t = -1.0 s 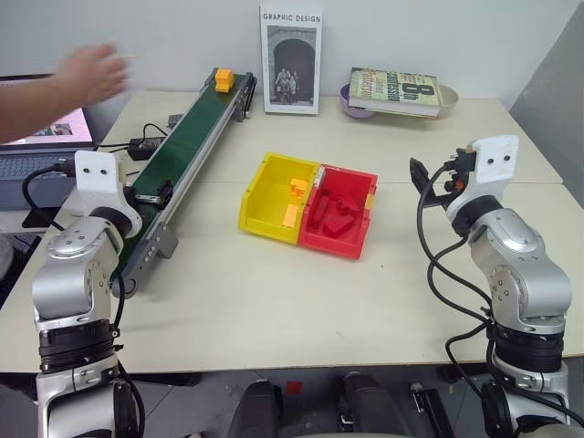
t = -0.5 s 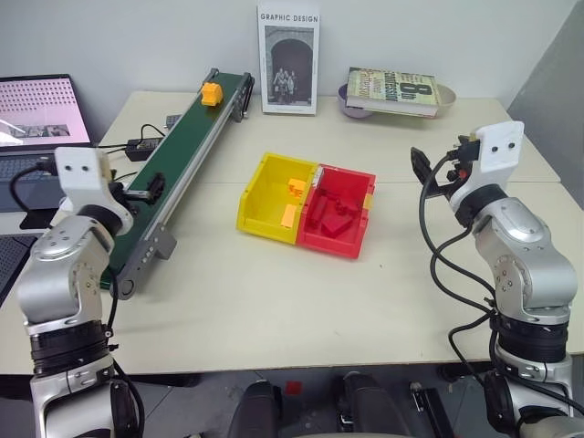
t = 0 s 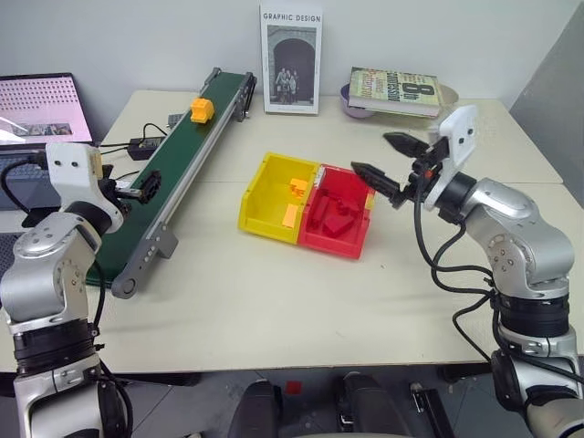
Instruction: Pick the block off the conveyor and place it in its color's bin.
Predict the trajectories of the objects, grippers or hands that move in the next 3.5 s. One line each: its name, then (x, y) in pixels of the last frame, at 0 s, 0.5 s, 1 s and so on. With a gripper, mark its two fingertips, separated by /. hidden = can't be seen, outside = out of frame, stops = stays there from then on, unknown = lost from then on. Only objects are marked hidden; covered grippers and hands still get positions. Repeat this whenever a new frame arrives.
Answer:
yellow-orange toy block: (202, 110) (188, 130) (172, 151) (153, 178) (137, 194) (153, 194) (206, 197) (259, 199)
left gripper: (157, 171)/(111, 166) (168, 167)/(127, 162) (169, 173)/(129, 167) (165, 184)/(125, 179) (155, 190)/(121, 185) (171, 182)/(142, 176) (227, 180)/(204, 170) (284, 178)/(267, 165)
right gripper: (351, 164)/(383, 135) (318, 199)/(336, 158) (313, 209)/(330, 164) (310, 212)/(326, 166) (306, 210)/(322, 165) (312, 209)/(331, 165) (328, 215)/(352, 173) (344, 221)/(372, 180)

